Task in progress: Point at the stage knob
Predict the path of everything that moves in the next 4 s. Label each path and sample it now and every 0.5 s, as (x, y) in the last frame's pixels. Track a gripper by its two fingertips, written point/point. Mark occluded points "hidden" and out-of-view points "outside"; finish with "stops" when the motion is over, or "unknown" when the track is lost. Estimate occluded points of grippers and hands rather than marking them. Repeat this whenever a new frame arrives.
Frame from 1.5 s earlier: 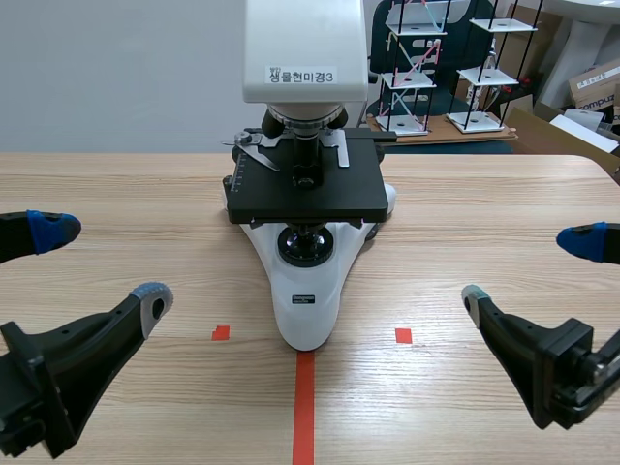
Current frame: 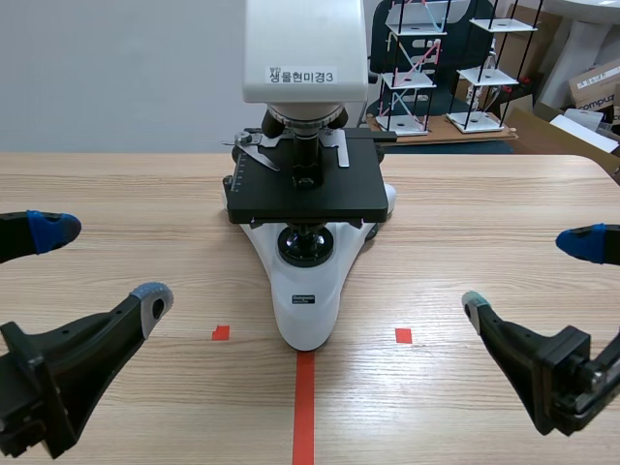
robot's right gripper: (486, 296)/(574, 239) (538, 228)/(538, 228) (495, 226)/(495, 226) (434, 199)/(434, 199) (412, 192)/(412, 192) stops

